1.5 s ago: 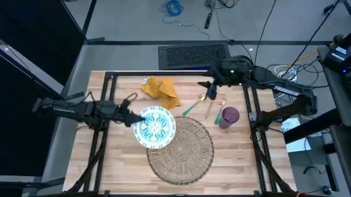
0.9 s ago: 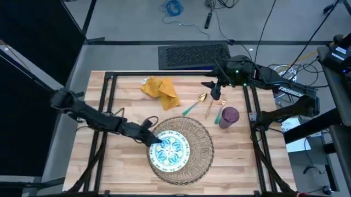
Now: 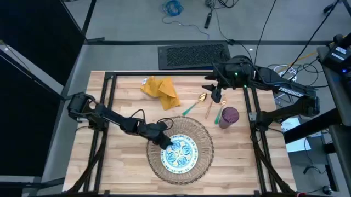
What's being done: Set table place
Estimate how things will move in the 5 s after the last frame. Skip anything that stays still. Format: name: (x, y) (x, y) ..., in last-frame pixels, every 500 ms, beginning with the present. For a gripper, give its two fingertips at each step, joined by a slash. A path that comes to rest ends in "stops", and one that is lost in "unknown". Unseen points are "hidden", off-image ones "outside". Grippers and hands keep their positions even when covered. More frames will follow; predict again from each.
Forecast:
left gripper: (173, 143)/(171, 145) (174, 142)/(171, 144) (175, 140)/(171, 144) (174, 139)/(169, 143) (171, 134)/(166, 139) (169, 119)/(164, 124) (160, 93)/(163, 98) (155, 86)/(156, 93) (150, 80)/(149, 87) (144, 75)/(142, 80) (140, 76)/(138, 71)
right gripper: (201, 86)/(204, 78) (201, 86)/(203, 78) (201, 86)/(203, 78) (201, 86)/(203, 78) (200, 87)/(202, 79) (195, 89)/(198, 82) (184, 97)/(187, 90) (176, 96)/(179, 90) (168, 96)/(172, 89) (161, 95)/(165, 89) (160, 94)/(164, 88)

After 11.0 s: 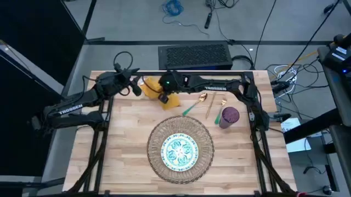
yellow cloth napkin: (161, 92) (163, 96) (171, 99) (171, 99) (171, 99) (171, 99) (171, 99) (171, 99) (171, 99) (172, 99) (174, 96)
left gripper: (141, 74)/(140, 68) (141, 75)/(139, 68) (139, 75)/(138, 68) (140, 75)/(138, 69) (143, 78)/(141, 72) (155, 90)/(154, 84) (162, 98)/(162, 92) (164, 99)/(163, 94) (166, 100)/(165, 95) (167, 101)/(167, 100) (168, 94)/(167, 92)
right gripper: (161, 92)/(162, 90) (162, 89)/(163, 87) (168, 92)/(169, 90) (170, 96)/(171, 91) (179, 93)/(180, 85) (198, 84)/(200, 77) (213, 80)/(217, 72) (224, 83)/(229, 74) (224, 80)/(229, 72) (224, 80)/(229, 72) (215, 86)/(219, 78)

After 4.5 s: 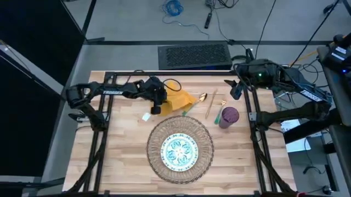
left gripper: (167, 101)/(167, 100) (168, 94)/(167, 92) (166, 89)/(165, 88) (166, 90)/(166, 89) (165, 91)/(165, 90) stops
right gripper: (224, 80)/(229, 72) (215, 86)/(219, 78) (191, 98)/(194, 90) (182, 94)/(185, 87) (182, 90)/(183, 85) (182, 88)/(182, 85) (182, 87)/(181, 84) (180, 91)/(181, 82) stops

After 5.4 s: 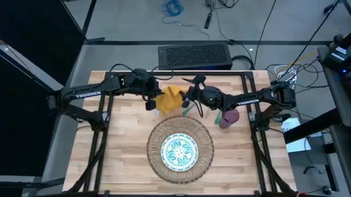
left gripper: (165, 94)/(164, 92) (165, 94)/(164, 93) (162, 97)/(161, 96) (160, 96)/(159, 95) (158, 95)/(157, 94) (158, 93)/(157, 92) (157, 92)/(157, 91) (158, 92)/(157, 91) (158, 91)/(157, 90) (156, 92)/(156, 91) (154, 92)/(154, 91)
right gripper: (179, 91)/(182, 78) (175, 86)/(182, 75) (176, 87)/(180, 76) (174, 89)/(176, 77) (171, 86)/(175, 77) (171, 88)/(175, 77) (171, 89)/(175, 79) (170, 91)/(174, 81) (170, 93)/(173, 83) (169, 93)/(171, 86) (169, 93)/(168, 89)

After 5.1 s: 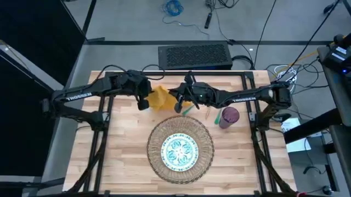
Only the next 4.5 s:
left gripper: (154, 92)/(154, 91) (153, 96)/(152, 95) (152, 101)/(151, 100) (152, 101)/(151, 98) (153, 99)/(153, 93) (156, 100)/(155, 93) (157, 100)/(157, 93) (159, 98)/(159, 93) stops
right gripper: (168, 92)/(168, 90) (167, 94)/(167, 92) (166, 96)/(166, 94) (168, 100)/(169, 97) (168, 100)/(169, 96) (171, 101)/(172, 96) (176, 99)/(177, 92) (178, 104)/(180, 98) (170, 112)/(171, 106) (165, 111)/(166, 106)

